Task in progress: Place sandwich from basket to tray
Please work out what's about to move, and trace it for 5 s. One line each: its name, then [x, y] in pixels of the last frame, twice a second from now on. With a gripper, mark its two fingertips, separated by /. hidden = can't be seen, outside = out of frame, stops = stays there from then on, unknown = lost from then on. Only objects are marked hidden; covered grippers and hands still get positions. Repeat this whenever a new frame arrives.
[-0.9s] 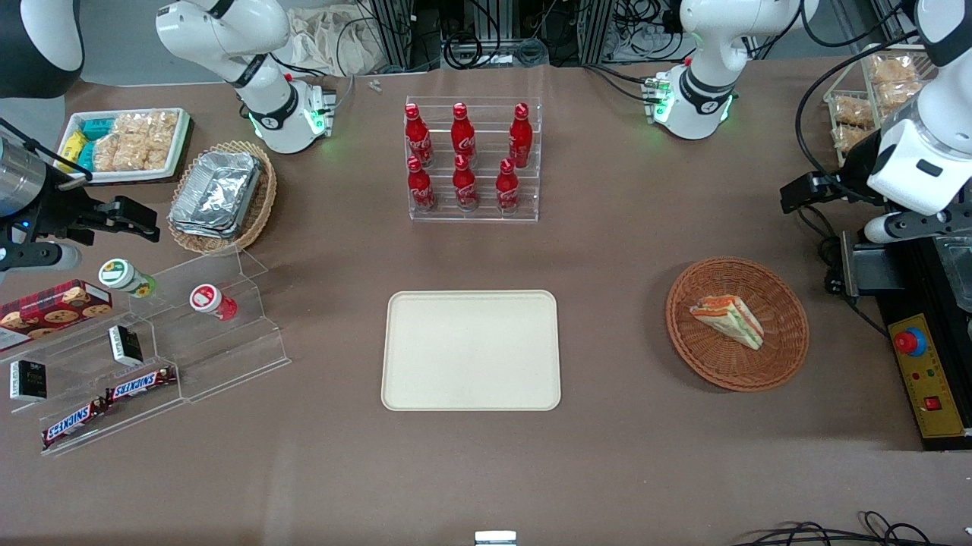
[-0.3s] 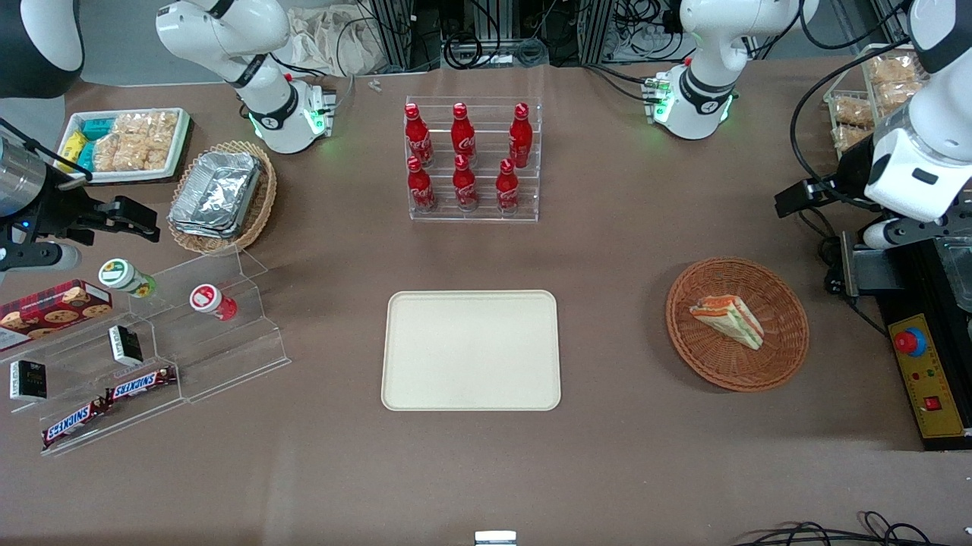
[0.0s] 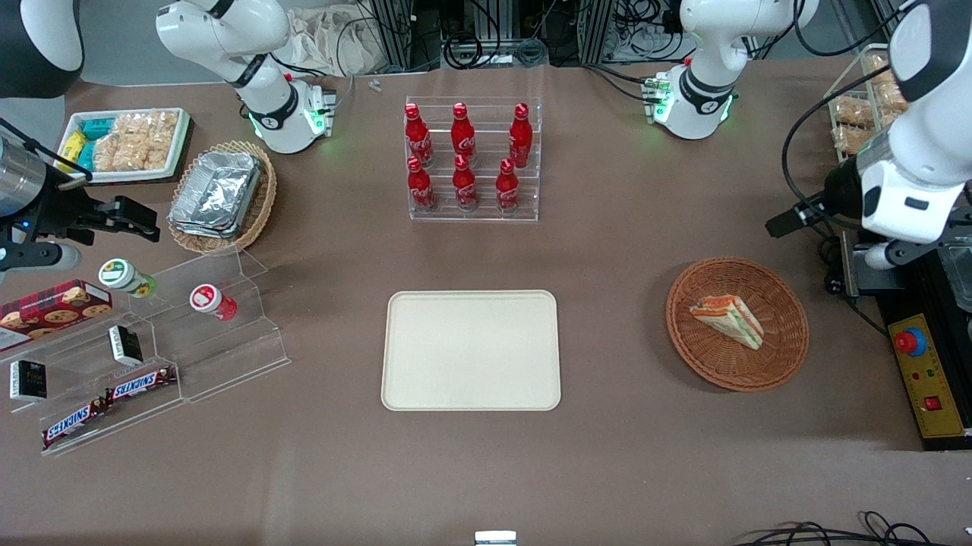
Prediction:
wrapped triangular sandwich: [729, 320] [729, 320] [729, 320] [729, 320] [729, 320] [734, 322] [698, 311] [638, 315] [576, 324] [542, 334] [540, 334]
gripper: [776, 239]/[824, 215] [747, 277]/[781, 247] [723, 307]/[749, 277] [714, 329]/[735, 297] [719, 336]/[738, 307] [729, 332]/[738, 319] [714, 316]/[720, 309] [584, 295]/[593, 292] [528, 306]/[537, 306] [534, 324]/[547, 324] [530, 344]/[572, 343]

